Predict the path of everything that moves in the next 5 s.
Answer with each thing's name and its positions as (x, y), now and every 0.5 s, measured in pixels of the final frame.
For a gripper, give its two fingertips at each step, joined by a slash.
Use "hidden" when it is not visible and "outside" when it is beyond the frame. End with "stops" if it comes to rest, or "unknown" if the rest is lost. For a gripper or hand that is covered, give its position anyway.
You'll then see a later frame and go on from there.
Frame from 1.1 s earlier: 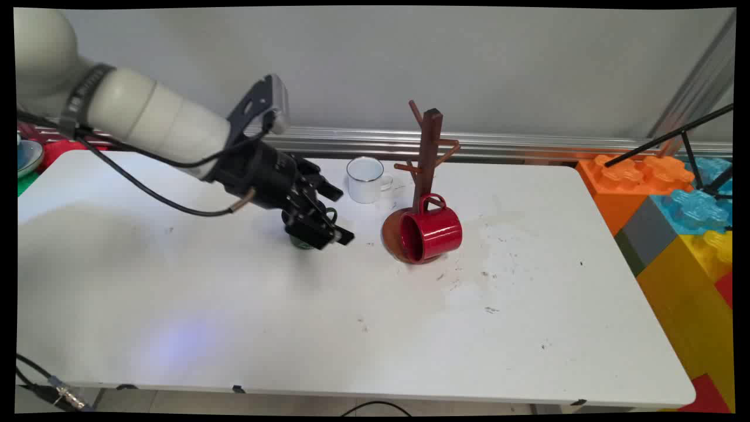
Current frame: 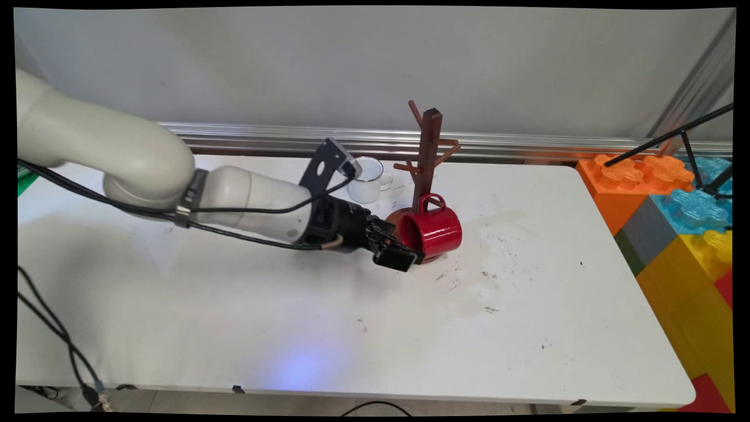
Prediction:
red mug: (431, 231) (431, 231) (431, 231) (431, 231) (431, 231) (433, 230) (440, 227) (449, 221) (451, 219) (447, 232) (442, 246)
black robot gripper: (422, 257)/(402, 231) (441, 259)/(416, 238) (453, 258)/(427, 240) (461, 257)/(434, 240) (464, 256)/(438, 238) (465, 253)/(442, 237) (457, 246)/(448, 239) (456, 245)/(450, 238) (457, 244)/(451, 237) (452, 250)/(446, 244) (447, 257)/(442, 250)

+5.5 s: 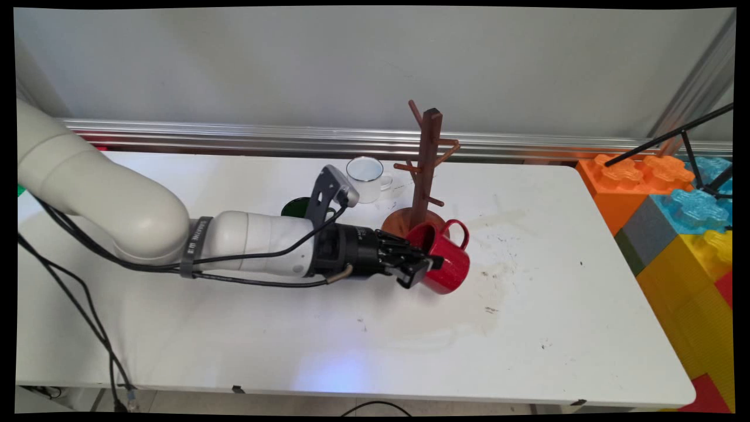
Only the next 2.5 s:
red mug: (438, 258) (420, 258) (400, 254) (378, 258) (352, 262) (338, 263)
black robot gripper: (442, 263)/(437, 257) (422, 266)/(417, 259) (400, 267)/(396, 259) (372, 277)/(370, 268) (345, 283)/(343, 273) (331, 284)/(331, 273)

